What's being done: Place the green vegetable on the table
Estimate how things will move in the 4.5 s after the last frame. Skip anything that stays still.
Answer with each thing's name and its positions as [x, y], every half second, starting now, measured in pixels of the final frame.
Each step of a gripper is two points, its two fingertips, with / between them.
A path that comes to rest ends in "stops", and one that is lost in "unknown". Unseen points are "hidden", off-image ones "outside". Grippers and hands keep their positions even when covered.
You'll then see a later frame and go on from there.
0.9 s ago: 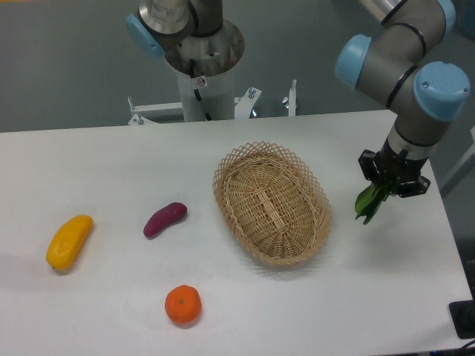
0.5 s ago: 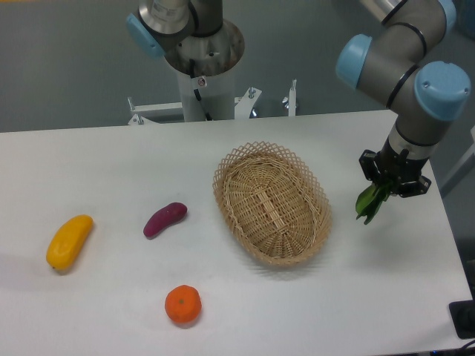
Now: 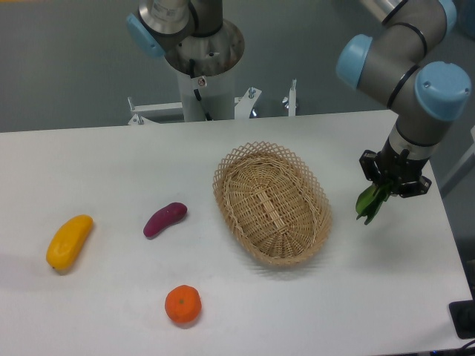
green bok choy: [376, 196] [371, 197] [301, 200] [223, 196] [157, 183] [134, 183] [131, 196] [129, 204] stops
gripper: [384, 196]/[380, 194] [380, 196]/[378, 194] [322, 198]/[319, 196] [223, 201]/[221, 198] [152, 187]/[151, 184] [129, 182]/[121, 164] [141, 195]/[124, 162] [228, 210]/[200, 183] [311, 212]/[277, 187] [386, 194]/[351, 168]

